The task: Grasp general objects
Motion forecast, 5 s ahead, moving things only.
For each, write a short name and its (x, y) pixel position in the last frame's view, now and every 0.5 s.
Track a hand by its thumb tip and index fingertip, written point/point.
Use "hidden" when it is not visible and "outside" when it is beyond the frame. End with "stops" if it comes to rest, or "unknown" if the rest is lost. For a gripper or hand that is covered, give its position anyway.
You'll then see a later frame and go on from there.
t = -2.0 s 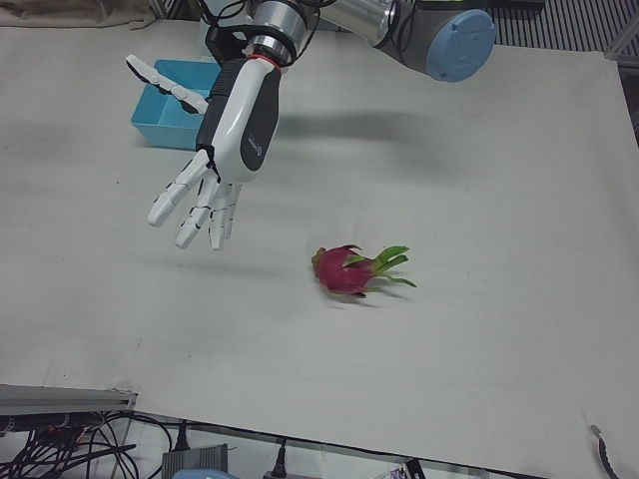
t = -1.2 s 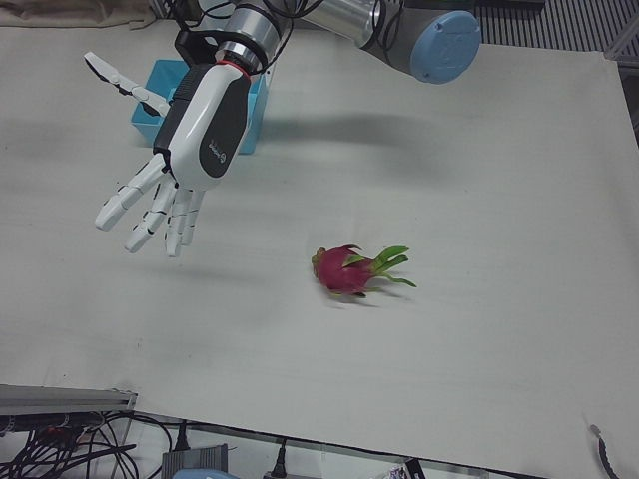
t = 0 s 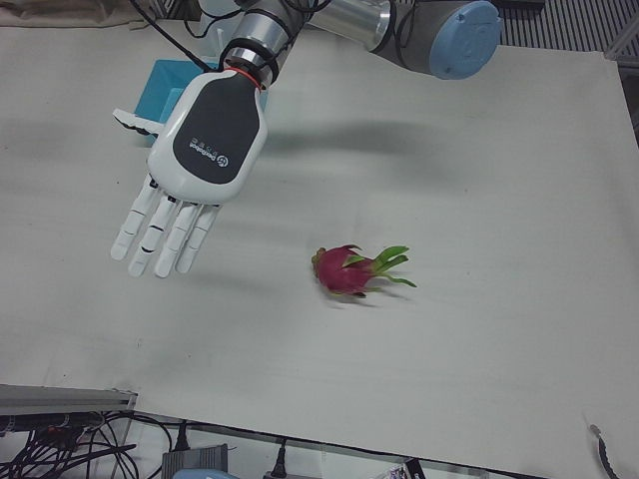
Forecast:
white five-fingered robot hand: (115, 113)/(116, 255) (137, 112)/(131, 244) (165, 118)/(157, 240) (213, 154)/(225, 264) (256, 185)/(284, 285) (271, 197)/(301, 286) (286, 209)/(318, 288) (297, 220)/(329, 293) (304, 230)/(336, 301) (314, 235)/(344, 305) (324, 239)/(352, 309)

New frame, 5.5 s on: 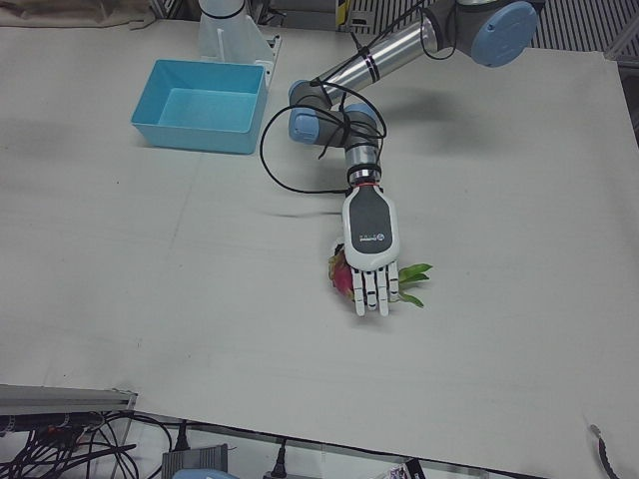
pink dragon fruit with green leaves: (370, 277) (369, 271) (364, 264) (341, 249) (263, 204) (186, 158) (124, 116) (122, 87) (121, 57) (120, 34) (123, 32)
white five-fingered robot hand: (334, 244)/(360, 313) (330, 243)/(364, 303) (322, 234)/(363, 295) (299, 207)/(340, 282) (239, 151)/(253, 234) (179, 96)/(166, 186) (131, 48)/(97, 141) (131, 31)/(98, 108) (131, 14)/(98, 75) (131, 0)/(98, 53) (131, 0)/(95, 72)

